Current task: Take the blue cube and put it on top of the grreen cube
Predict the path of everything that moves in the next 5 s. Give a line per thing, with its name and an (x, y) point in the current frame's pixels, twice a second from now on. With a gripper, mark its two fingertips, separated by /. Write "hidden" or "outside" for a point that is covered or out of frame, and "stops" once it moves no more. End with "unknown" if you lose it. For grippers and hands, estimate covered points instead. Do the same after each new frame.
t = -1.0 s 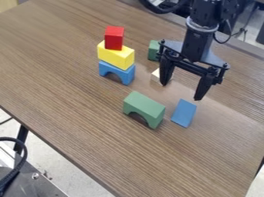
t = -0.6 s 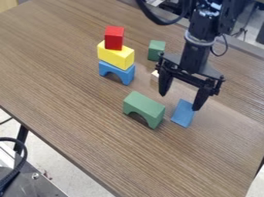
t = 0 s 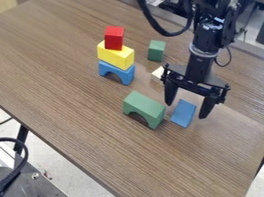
blue wedge block: (184, 113) (185, 114) (185, 115) (179, 104) (183, 108) (174, 99) (149, 82) (151, 99) (165, 107) (162, 104) (152, 94)
black robot gripper: (169, 105)/(201, 118) (173, 113)/(198, 122) (174, 116)/(196, 123) (167, 104)/(191, 112) (171, 111)/(195, 113) (162, 107)/(185, 99) (136, 91)/(160, 81) (139, 106)/(162, 100) (153, 114)/(176, 107) (150, 112)/(172, 105) (139, 102)/(163, 94)

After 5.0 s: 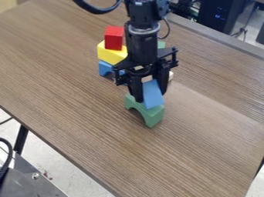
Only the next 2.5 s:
blue wedge block: (152, 94) (146, 95) (145, 97) (146, 98) (149, 96) (149, 96)
black robot gripper: (139, 102)/(163, 94) (134, 103)/(157, 95) (133, 104)/(156, 98) (132, 102)/(165, 94) (149, 89)/(184, 86) (165, 75)/(203, 86)

